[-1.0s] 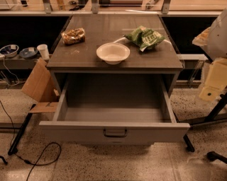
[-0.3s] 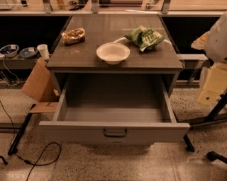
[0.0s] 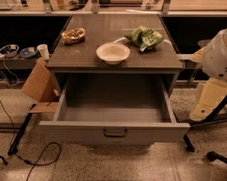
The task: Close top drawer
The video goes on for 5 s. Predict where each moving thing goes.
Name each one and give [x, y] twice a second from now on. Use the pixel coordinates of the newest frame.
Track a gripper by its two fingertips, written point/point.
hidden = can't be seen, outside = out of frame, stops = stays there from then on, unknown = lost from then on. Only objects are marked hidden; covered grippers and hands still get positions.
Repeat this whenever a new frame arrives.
grey top drawer: [115, 109] [115, 109] [115, 109] [115, 109] [115, 109] [115, 109] [115, 109] [115, 109] [115, 109] [115, 107] [115, 104]
robot gripper: [193, 119]/[190, 59] [188, 131]/[190, 80] [183, 134]/[191, 103] [187, 130]/[192, 117] [188, 131]/[189, 127] [185, 141]/[186, 137] [182, 148]/[183, 144] [172, 146]/[174, 143] [165, 142]/[166, 138] [163, 137]/[164, 134] [162, 131]/[163, 128]

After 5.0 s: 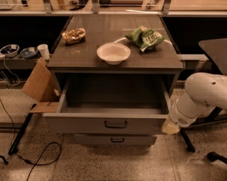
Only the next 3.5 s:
grey top drawer: [115, 104] [115, 100] [115, 94] [115, 92] [115, 92] [115, 90] stops
robot gripper: [162, 131]/[163, 128] [159, 128]/[159, 125] [159, 135]/[155, 133] [154, 134]/[152, 132] [151, 133]/[149, 130] [147, 129]/[145, 127] [145, 126]/[143, 124] [144, 124]/[142, 122]

